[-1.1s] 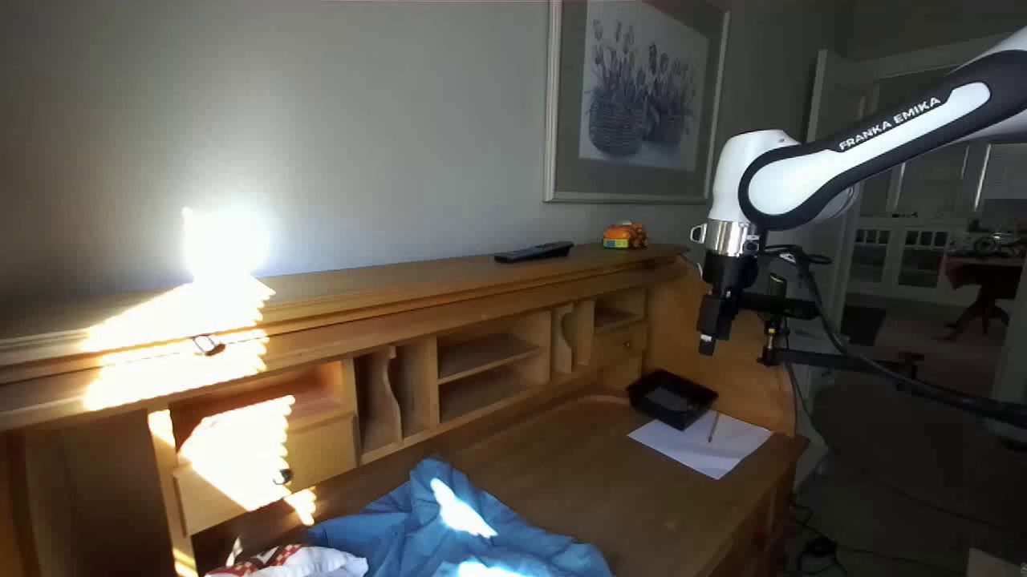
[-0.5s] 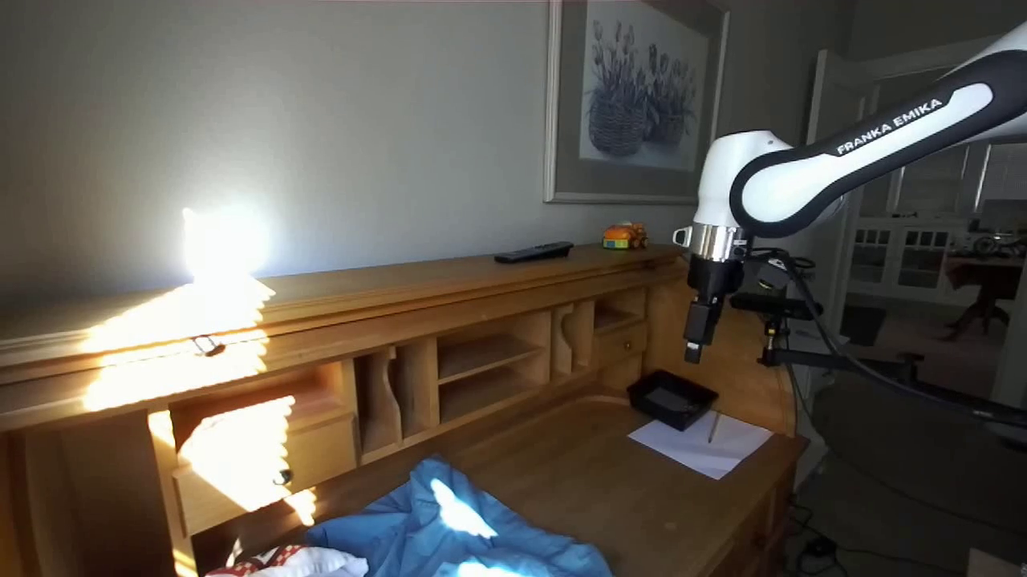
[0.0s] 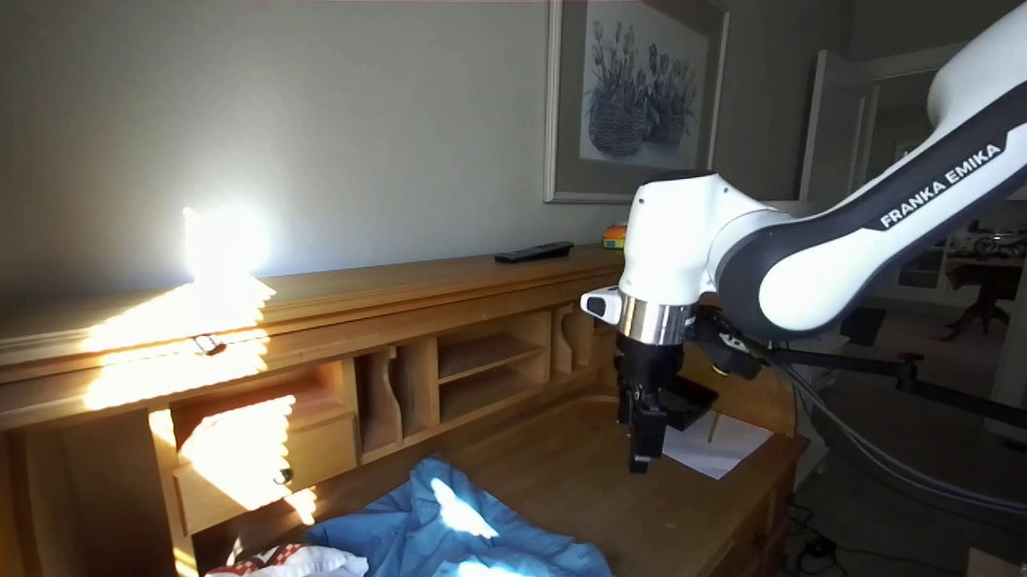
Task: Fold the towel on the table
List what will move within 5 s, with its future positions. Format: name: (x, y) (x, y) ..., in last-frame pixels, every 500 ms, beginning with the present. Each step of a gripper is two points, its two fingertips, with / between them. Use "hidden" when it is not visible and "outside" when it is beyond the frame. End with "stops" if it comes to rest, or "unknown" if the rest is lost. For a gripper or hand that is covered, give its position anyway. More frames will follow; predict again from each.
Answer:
gripper: (623, 419)/(633, 462) (560, 500)/(595, 567) (524, 565)/outside (524, 569)/outside outside outside outside outside outside outside outside

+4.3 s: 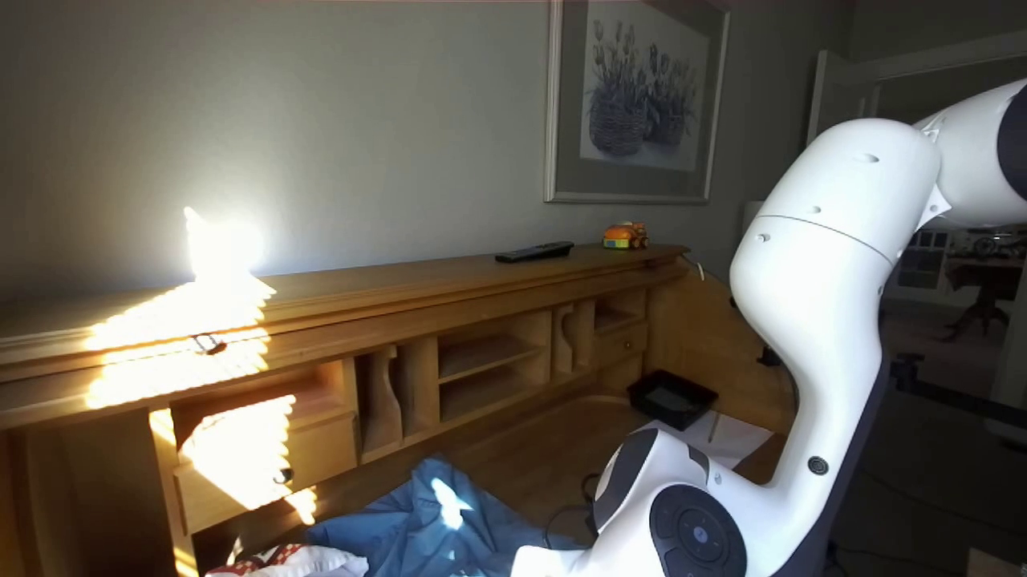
blue towel: (452, 548) (461, 553) (469, 558) (477, 556) (485, 541) (490, 528) (483, 524) (475, 525) (468, 529) (462, 533) (461, 535)
gripper: outside outside outside outside (484, 543)/(486, 545) (497, 449)/(499, 450) (491, 455)/(493, 456) (475, 445)/(477, 447) (461, 464)/(463, 465) (451, 484)/(453, 486) (444, 496)/(449, 500)

